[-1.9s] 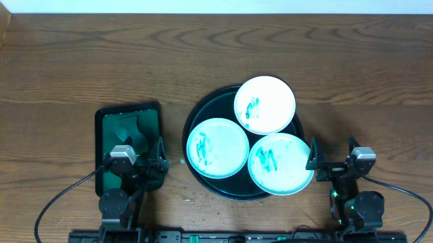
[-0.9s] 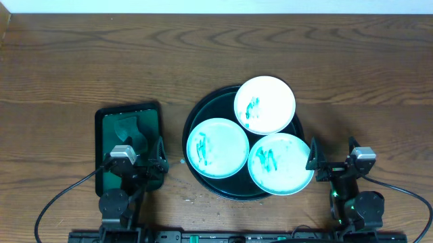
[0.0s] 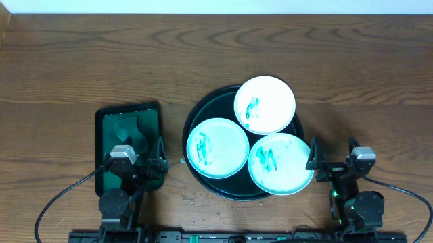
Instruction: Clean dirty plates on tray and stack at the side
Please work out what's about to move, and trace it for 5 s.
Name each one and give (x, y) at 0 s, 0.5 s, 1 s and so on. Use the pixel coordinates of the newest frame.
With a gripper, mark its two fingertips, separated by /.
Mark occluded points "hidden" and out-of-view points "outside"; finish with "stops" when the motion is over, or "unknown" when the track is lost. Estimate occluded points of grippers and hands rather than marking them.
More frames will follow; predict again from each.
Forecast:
robot's left gripper: (131, 139)/(159, 138) (131, 139)/(159, 138) (132, 140)/(160, 139) (129, 127)/(158, 121) (130, 134)/(159, 126) (133, 151)/(162, 143) (133, 150)/(162, 143) (133, 148)/(162, 140) (133, 147)/(162, 139) (135, 138)/(163, 130) (109, 131)/(130, 123)
robot's right gripper: (314, 138)/(349, 138) (314, 138)/(349, 138) (314, 138)/(349, 138) (314, 138)/(349, 138) (314, 138)/(349, 138) (314, 138)/(349, 138) (306, 141)/(339, 137) (301, 141)/(335, 132) (296, 128)/(329, 128) (277, 143)/(308, 141) (266, 137)/(296, 132)

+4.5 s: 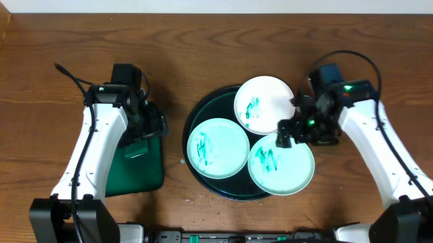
green sponge: (132, 136) (132, 137) (132, 138) (132, 138) (132, 136) (132, 130) (131, 124) (131, 124) (132, 124) (171, 136) (210, 147)
robot's left gripper: (135, 138)/(163, 130) (109, 131)/(130, 123) (125, 134)/(136, 130) (125, 138)/(140, 132) (128, 136)/(131, 135) (129, 132)/(130, 132) (128, 119)/(129, 118) (128, 119)/(129, 118) (131, 119)/(132, 118) (172, 125)/(173, 125) (209, 142)/(211, 142)
robot's right gripper: (277, 143)/(308, 141) (266, 137)/(296, 132) (263, 136)/(292, 131) (262, 137)/(291, 132) (262, 137)/(292, 132) (274, 131)/(275, 131) (240, 141)/(254, 138) (235, 142)/(250, 140) (244, 143)/(244, 143) stops

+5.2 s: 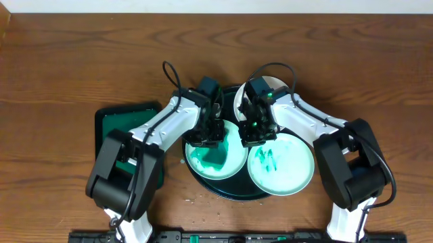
green sponge: (213, 150) (224, 149) (203, 146) (201, 136) (208, 132) (216, 128) (205, 133) (208, 134) (210, 130) stops
mint green plate: (216, 149) (216, 150) (213, 148) (212, 142) (213, 140) (214, 138) (214, 139) (214, 140) (214, 138) stops
mint green plate: (281, 164) (281, 164) (275, 167) (266, 177) (262, 181) (259, 184) (268, 173) (271, 170) (268, 173) (266, 174) (265, 175)
white plate: (265, 105) (265, 105) (263, 107) (273, 117) (277, 122) (280, 126) (273, 113) (270, 109) (272, 112) (274, 114) (275, 116)
robot's left gripper: (215, 146)/(216, 146) (232, 146)/(233, 146) (197, 147)/(198, 146) (199, 134)/(200, 134) (208, 133)/(209, 133) (211, 124)/(212, 125) (202, 128)/(203, 128) (209, 130)/(211, 131) (219, 127)/(220, 127) (188, 117)/(189, 117) (195, 121)/(196, 121)
robot's right gripper: (245, 145)/(245, 145) (245, 146)/(245, 146) (245, 147)/(245, 147) (241, 150)/(241, 150) (242, 150)/(242, 150) (243, 149)/(243, 149) (242, 135)/(242, 135) (241, 132)/(241, 132) (242, 133)/(242, 133) stops

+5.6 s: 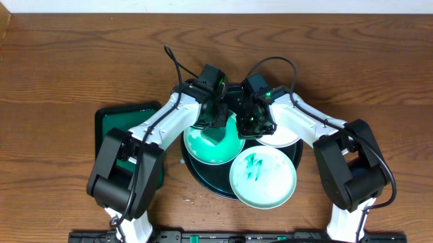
green sponge: (214, 129) (204, 123) (207, 126) (208, 126) (208, 126) (208, 128) (191, 125) (153, 119) (127, 125) (132, 143) (132, 145)
robot's left gripper: (218, 121)/(219, 121) (197, 117)/(198, 118) (162, 105)/(163, 104) (169, 111)/(185, 112) (198, 122)/(209, 128) (206, 133)/(209, 134) (205, 131)/(206, 131) (164, 108)/(166, 108) (124, 124)/(126, 123) (125, 146)/(144, 139) (126, 136)/(143, 129)
robot's right gripper: (244, 136)/(244, 136) (244, 136)/(244, 136) (244, 136)/(244, 136) (244, 136)/(244, 136) (244, 137)/(245, 137) (246, 139)/(246, 139) (246, 139)/(246, 139) (246, 140)/(246, 140) (246, 139)/(246, 139) (243, 140)/(248, 140) (233, 136)/(244, 135)

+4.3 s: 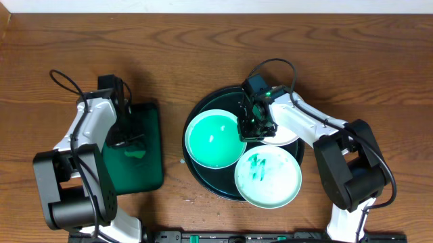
mint green plate: (216, 139) (216, 139) (215, 137) (214, 134) (223, 127) (239, 117) (249, 110) (250, 107) (251, 105) (252, 105) (255, 103)
robot's left gripper: (132, 143)/(134, 142) (128, 143)/(145, 136) (122, 126)/(138, 120) (127, 126)/(141, 119) (127, 126)/(141, 119) (126, 126)/(142, 119) (129, 128)/(142, 122) stops
robot's right gripper: (246, 139)/(246, 139) (233, 139)/(249, 138) (240, 135)/(240, 135) (238, 129)/(238, 129) (250, 119)/(250, 119) (266, 104)/(266, 104) (270, 92)/(270, 92) (258, 88)/(258, 88) (256, 90)/(256, 90) (256, 89)/(256, 89) (247, 96)/(247, 96)

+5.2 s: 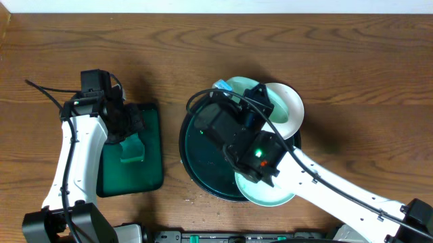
mint green plate: (256, 102) (242, 111) (250, 103) (319, 77) (365, 100) (357, 112) stops
robot's left gripper: (129, 130)/(143, 123) (129, 130)/(143, 123) (129, 129)/(143, 123) (129, 129)/(143, 123) (129, 129)/(143, 122) (129, 129)/(142, 122) (120, 136)/(132, 131) (123, 143)/(134, 139) (115, 145)/(135, 137) (126, 140)/(128, 140) (128, 139)/(129, 139)
robot's right gripper: (261, 87)/(261, 87) (245, 106)/(245, 106) (271, 92)/(271, 92) (363, 86)/(363, 86) (389, 123)/(389, 123) (376, 120)/(387, 131) (346, 103)/(372, 115) (315, 109)/(343, 115) (313, 116)/(339, 121) (315, 123)/(337, 126) (320, 125)/(333, 127)

